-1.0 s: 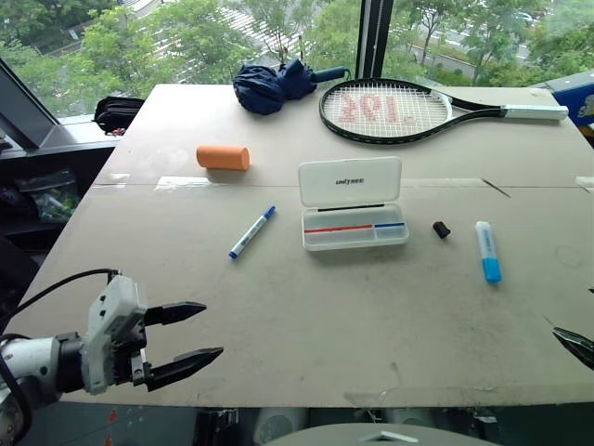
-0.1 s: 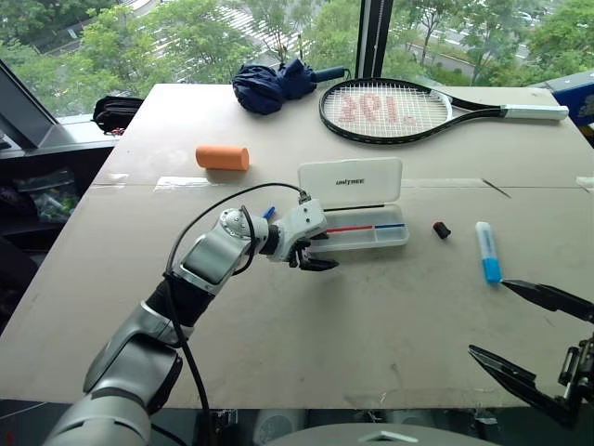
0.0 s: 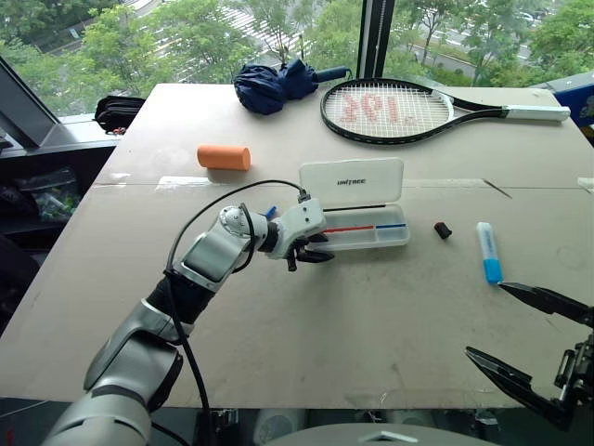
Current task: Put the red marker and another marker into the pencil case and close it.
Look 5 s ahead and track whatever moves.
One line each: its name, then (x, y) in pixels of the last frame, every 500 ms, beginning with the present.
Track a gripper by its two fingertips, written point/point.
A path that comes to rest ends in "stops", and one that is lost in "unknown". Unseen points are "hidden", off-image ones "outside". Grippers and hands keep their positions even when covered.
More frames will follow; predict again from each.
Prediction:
translucent white pencil case: (354, 204) (355, 236) (357, 245) (353, 244) (360, 244) (362, 244) (359, 243) (356, 243) (354, 243) (349, 243) (349, 242)
thin white marker with dark blue cap: (252, 232) (254, 232) (254, 232) (250, 233) (270, 228) (301, 226) (321, 236) (340, 245) (349, 249) (344, 250) (343, 251)
light blue highlighter: (489, 253) (490, 253) (490, 253) (486, 251) (491, 253) (492, 254) (489, 252) (486, 251) (466, 252) (414, 254) (347, 261)
left gripper: (329, 240)/(335, 256) (321, 273)/(324, 282) (326, 276)/(323, 301) (265, 233)/(276, 251) (259, 232)/(269, 241) (285, 222)/(290, 237) (304, 223)/(306, 250) (322, 224)/(323, 263) (310, 239)/(312, 285) (278, 256)/(281, 304) (241, 281)/(243, 332)
right gripper: (497, 283)/(465, 349) (500, 288)/(466, 351) (541, 296)/(511, 356) (516, 266)/(499, 336) (502, 267)/(490, 337) (520, 281)/(499, 341) (529, 274)/(495, 316) (537, 267)/(492, 292) (475, 265)/(466, 269) (422, 257)/(414, 269) (357, 256)/(350, 274)

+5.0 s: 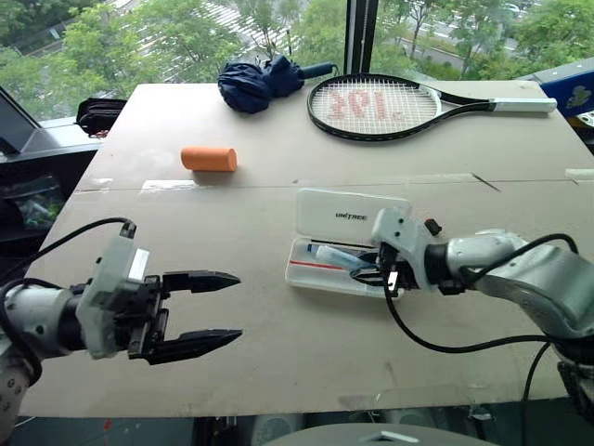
light blue highlighter: (347, 261) (330, 274) (331, 276) (332, 277) (330, 278) (330, 278) (332, 277) (332, 277) (329, 277) stops
small black and red eraser: (432, 227) (432, 227) (433, 228) hidden (433, 228) (431, 244) (380, 274) (385, 285) (382, 286) stops
left gripper: (241, 281)/(243, 332) (214, 305)/(213, 361) (220, 300)/(222, 354) (244, 283)/(248, 337) (265, 277)/(268, 331) (261, 285)/(265, 341) (250, 300)/(251, 357) (243, 303)/(246, 360) (247, 298)/(251, 353) (252, 295)/(259, 351) (246, 297)/(256, 352)
right gripper: (357, 256)/(350, 274) (336, 266)/(330, 284) (334, 263)/(329, 288) (397, 239)/(382, 269) (427, 222)/(418, 231) (420, 240)/(415, 248) (373, 267)/(370, 280) (378, 265)/(374, 290) (410, 224)/(408, 236) (407, 189)/(405, 192) (381, 215)/(379, 220)

